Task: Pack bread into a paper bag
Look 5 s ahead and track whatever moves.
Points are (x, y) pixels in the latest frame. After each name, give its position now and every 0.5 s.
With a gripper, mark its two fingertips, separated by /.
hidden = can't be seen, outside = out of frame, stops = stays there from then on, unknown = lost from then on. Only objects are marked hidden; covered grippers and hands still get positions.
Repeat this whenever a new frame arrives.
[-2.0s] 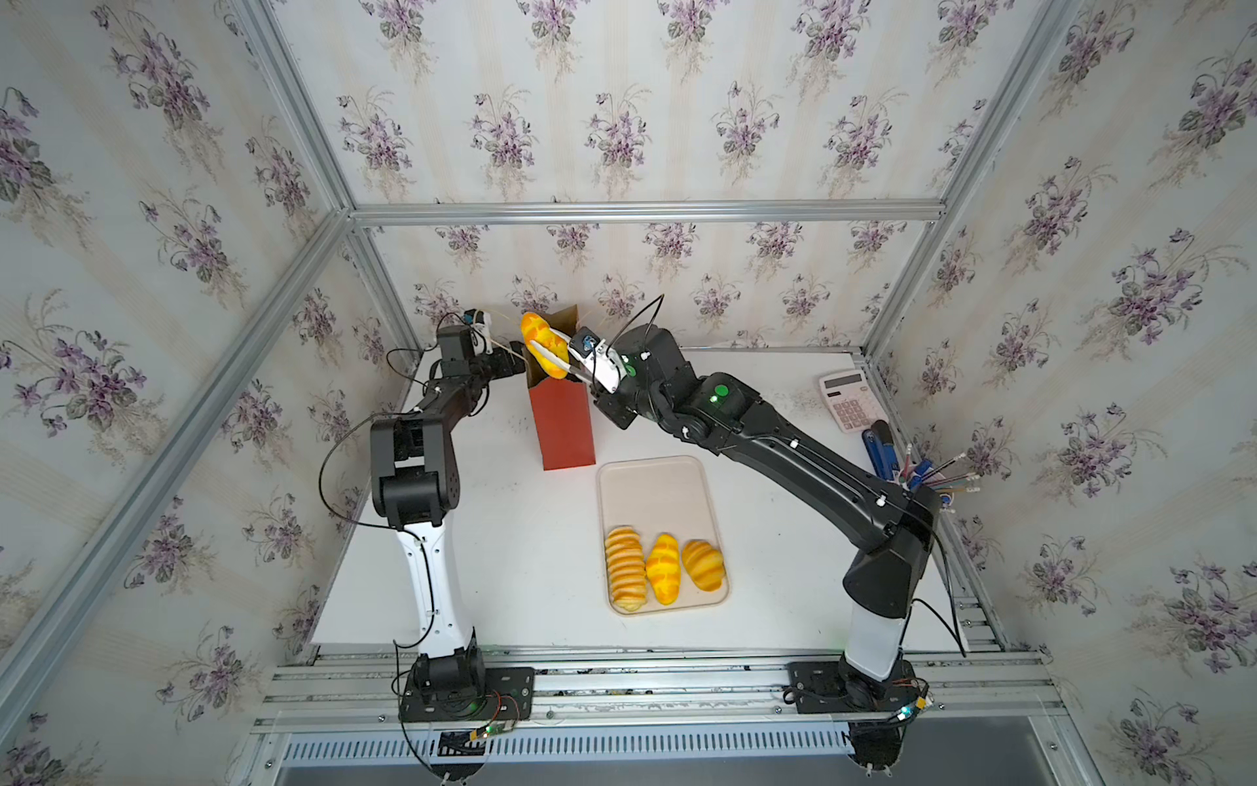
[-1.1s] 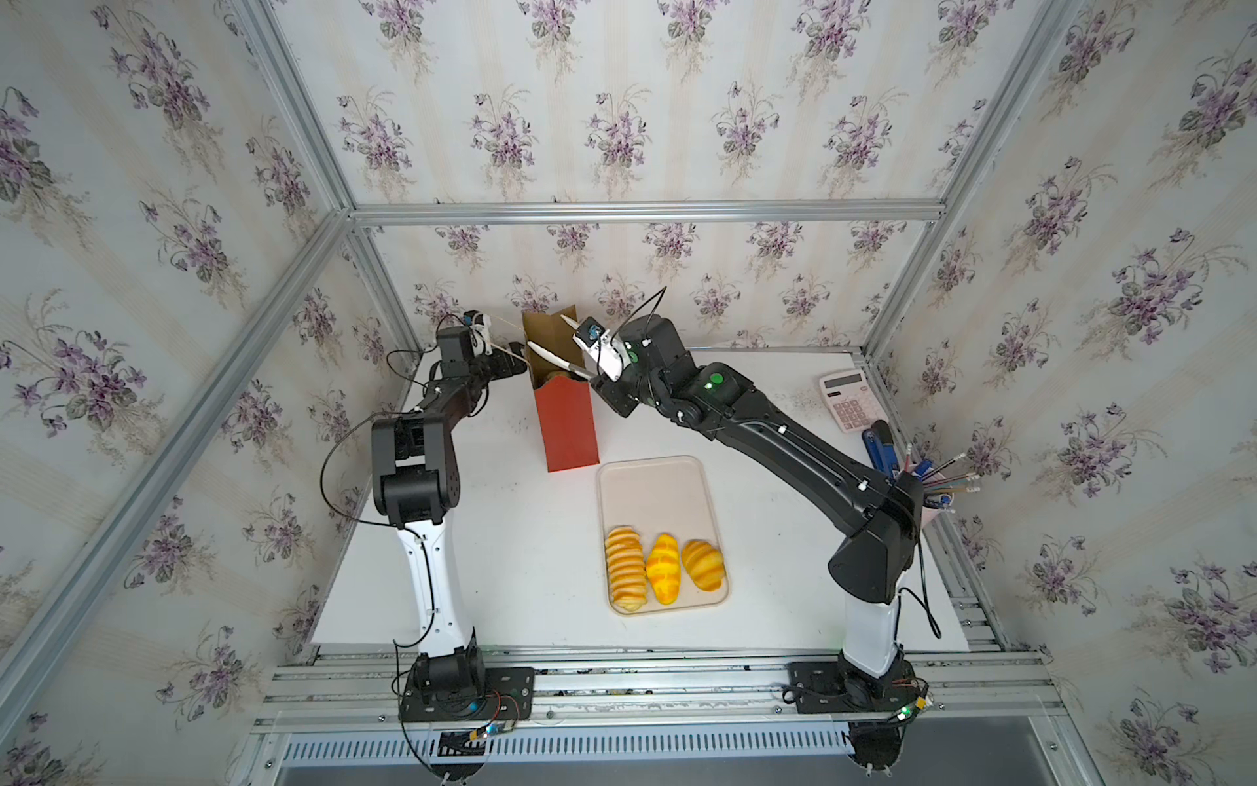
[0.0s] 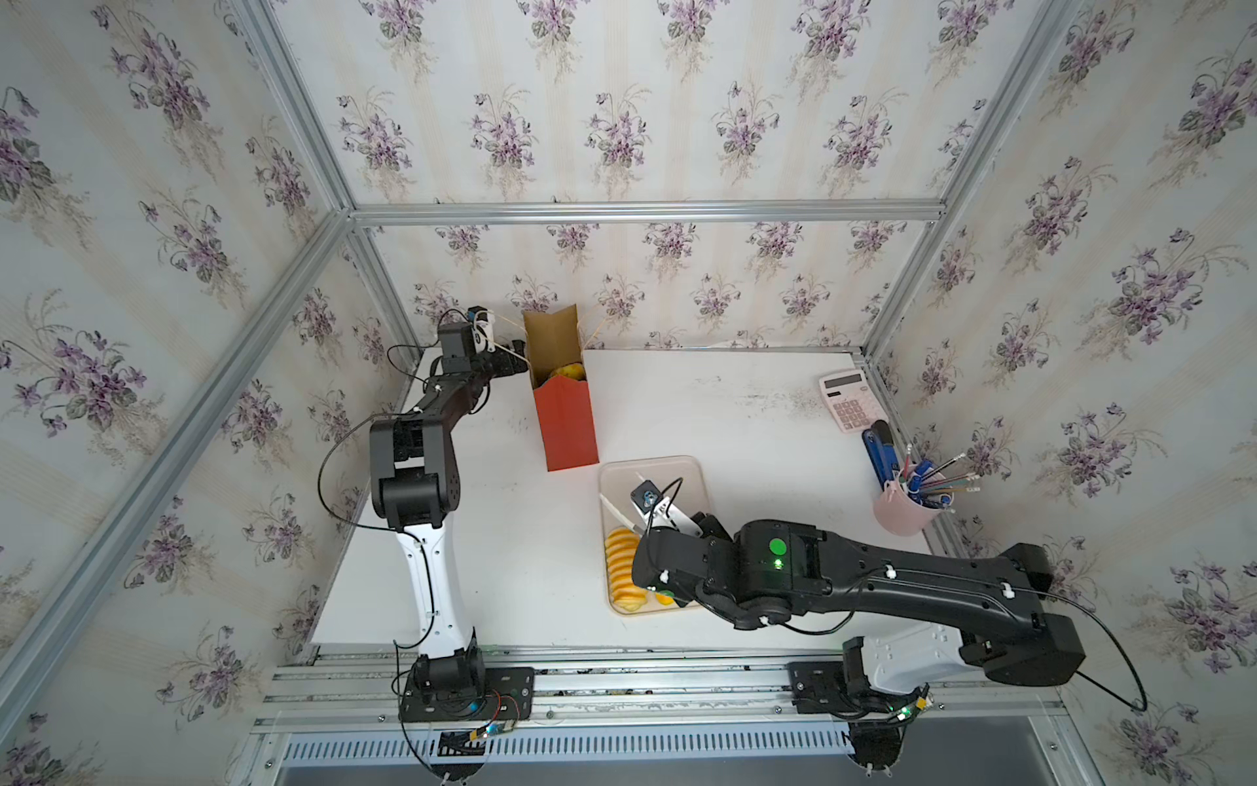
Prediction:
white-tipped tongs: (650, 529) (648, 568) (650, 582) (646, 582) (642, 582) (637, 582) (634, 583) (633, 580) (631, 570) (618, 489) (607, 421)
long ridged bread: (625, 568) (625, 568) (625, 568) (623, 568) (623, 568) (623, 568) (624, 569) (622, 567) (617, 560) (596, 474) (579, 401)
robot's right gripper: (658, 550)/(683, 528) (649, 590)/(673, 570) (649, 608)/(675, 590) (647, 614)/(672, 596) (650, 609)/(667, 596) (639, 609)/(666, 589) (649, 616)/(675, 594) (654, 615)/(669, 601) (650, 599)/(663, 588) (640, 520)/(652, 509) (628, 449)/(639, 436)

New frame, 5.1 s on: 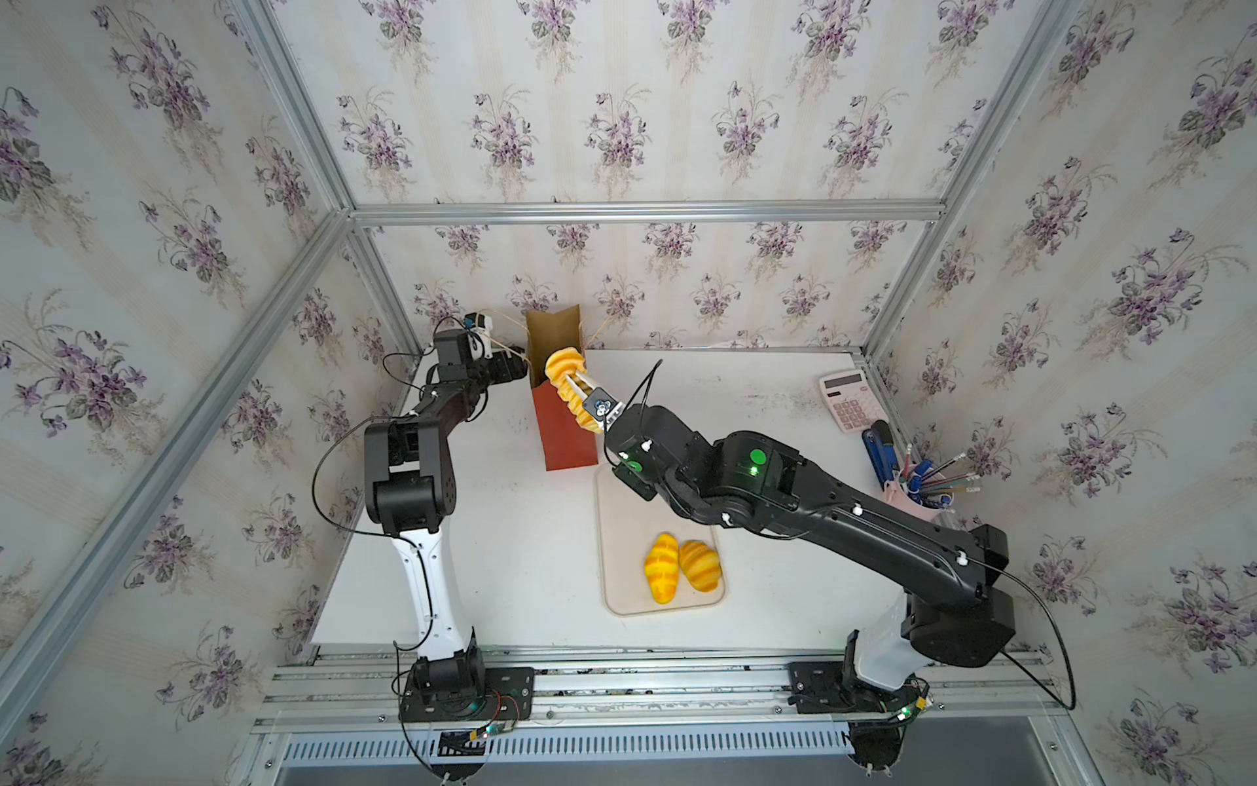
white-tipped tongs: (605, 411) (591, 373) (582, 354) (578, 354) (579, 358) (586, 386) (628, 447) (668, 528) (671, 571) (676, 586) (676, 590)
long ridged bread: (575, 389) (557, 350) (549, 333) (546, 338) (554, 348) (561, 366) (566, 377) stops
robot's right gripper: (628, 438)/(639, 425) (606, 389)/(616, 377) (598, 377)/(607, 366) (591, 371)/(600, 360) (589, 372)/(603, 356) (591, 371)/(606, 355) (630, 470)/(649, 450) (679, 557)/(702, 539) (675, 608)/(700, 591) (686, 622)/(710, 607) (686, 630)/(710, 614)

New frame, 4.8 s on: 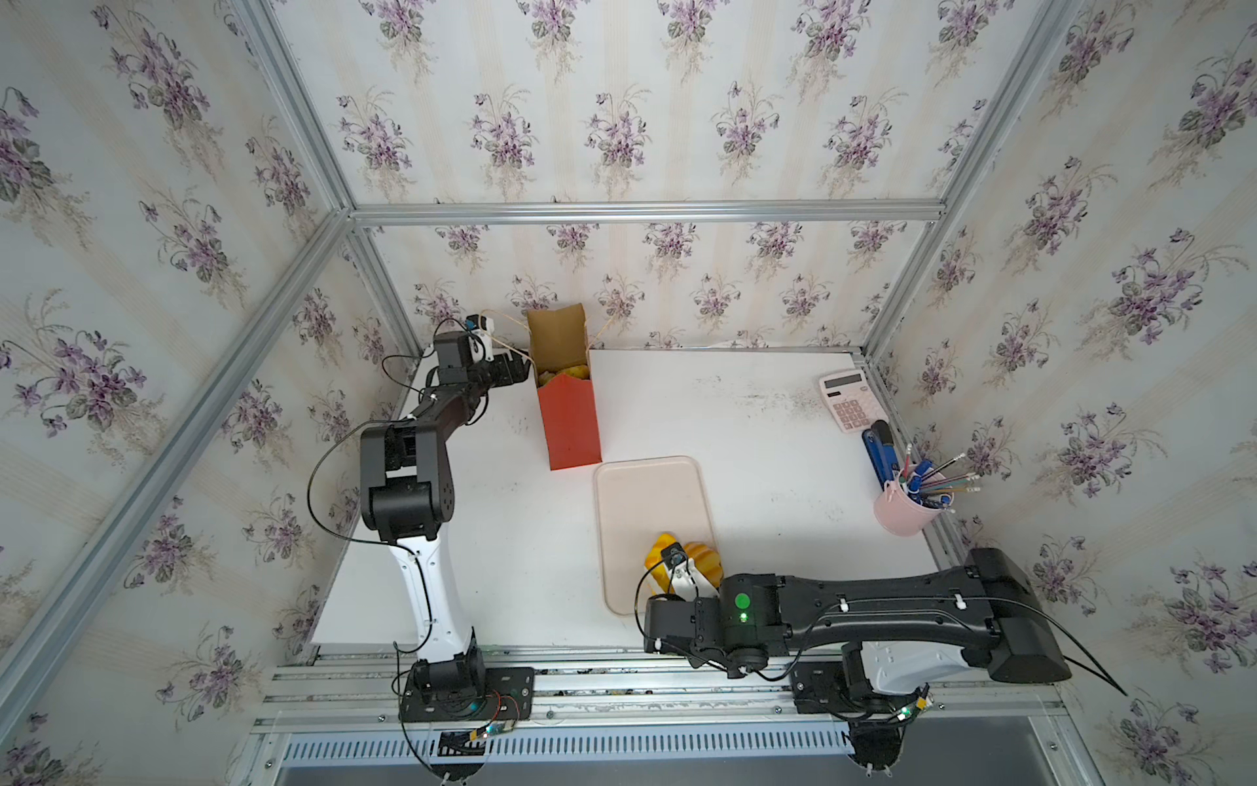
white-tipped tongs: (678, 588) (670, 589) (655, 572) (629, 498) (608, 422) (594, 371) (589, 360) (584, 360) (623, 371) (683, 459) (709, 551)
yellow croissant: (664, 568) (656, 565) (637, 545) (605, 466) (581, 386) (565, 338) (564, 343) (570, 370) stops
robot's right gripper: (687, 626)/(711, 610) (680, 632)/(702, 617) (671, 611)/(685, 601) (638, 528)/(654, 514) (633, 442)/(648, 426) (613, 389)/(627, 373) (603, 383)/(615, 369) (596, 383)/(616, 361) (616, 386)/(641, 360) (702, 497)/(729, 481) (703, 581)/(731, 568)

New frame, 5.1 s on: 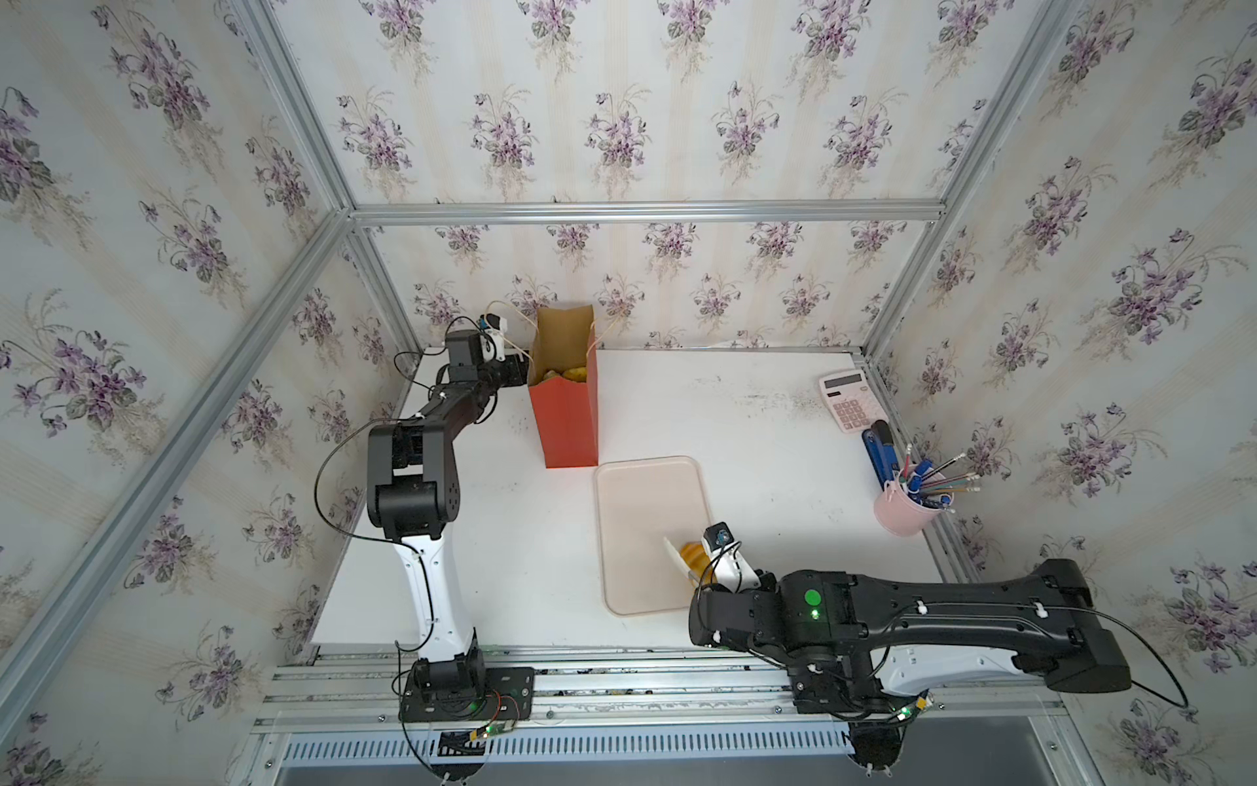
white-tipped tongs: (709, 572) (719, 586) (718, 590) (713, 585) (692, 559) (640, 453) (587, 385) (575, 371) (581, 371) (583, 371) (687, 387)
round striped bun: (699, 564) (699, 564) (696, 564) (692, 559) (670, 529) (617, 423) (561, 360) (550, 348) (556, 353) hidden hidden
robot's right gripper: (708, 599)/(736, 586) (723, 618)/(752, 607) (717, 621)/(744, 609) (718, 619)/(741, 609) (701, 591)/(725, 580) (659, 479)/(682, 463) (596, 422)/(614, 403) (594, 397)/(611, 379) (600, 397)/(617, 379) (596, 393)/(616, 373) (680, 381)/(709, 362)

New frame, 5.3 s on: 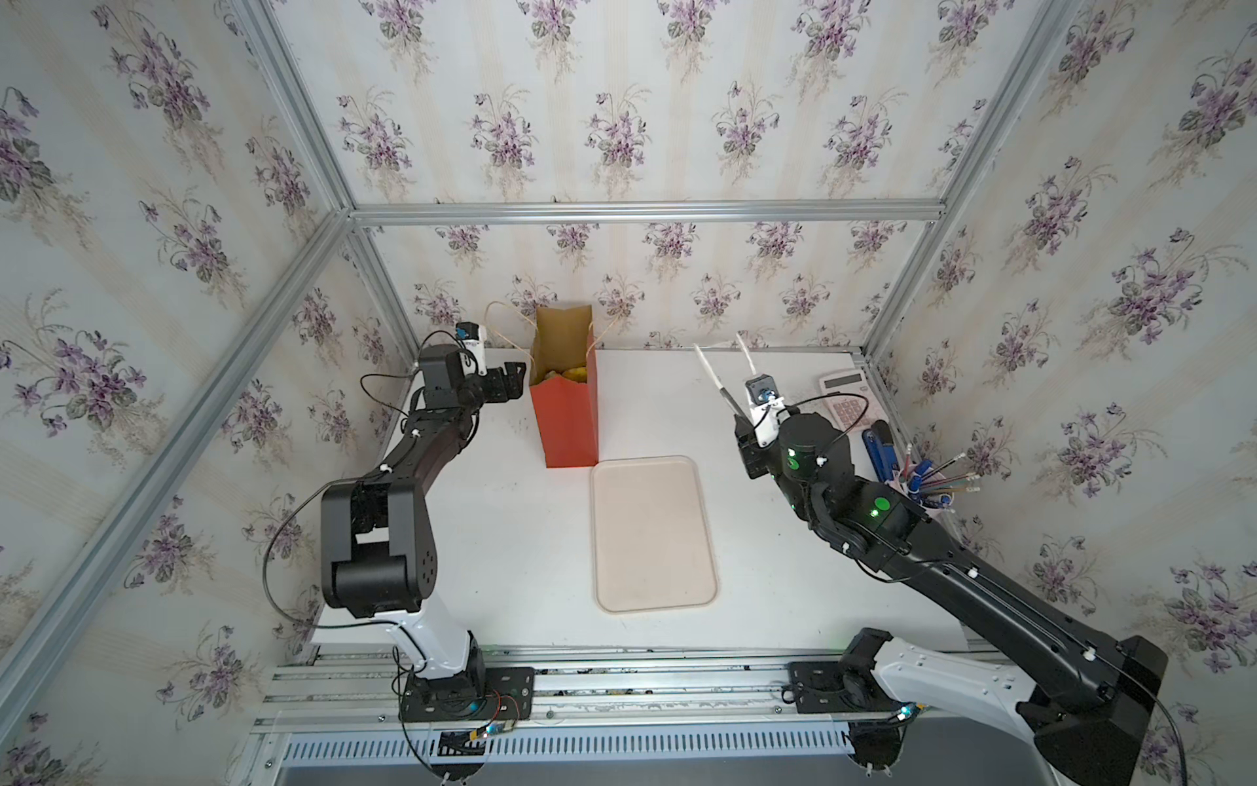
white-tipped tongs: (742, 395) (772, 434) (776, 438) (774, 460) (772, 479) (770, 486) stops
robot's left gripper: (489, 370)/(524, 365) (473, 410)/(518, 406) (471, 461)/(517, 453) stops
robot's right gripper: (738, 417)/(766, 405) (765, 458)/(790, 455) (768, 458)/(792, 458) (764, 467)/(788, 469) (759, 485)/(783, 488) (759, 493)/(783, 496) (756, 499)/(782, 501) (750, 505)/(794, 506) (773, 453)/(824, 456) (789, 444)/(838, 447) (791, 458)/(841, 461)

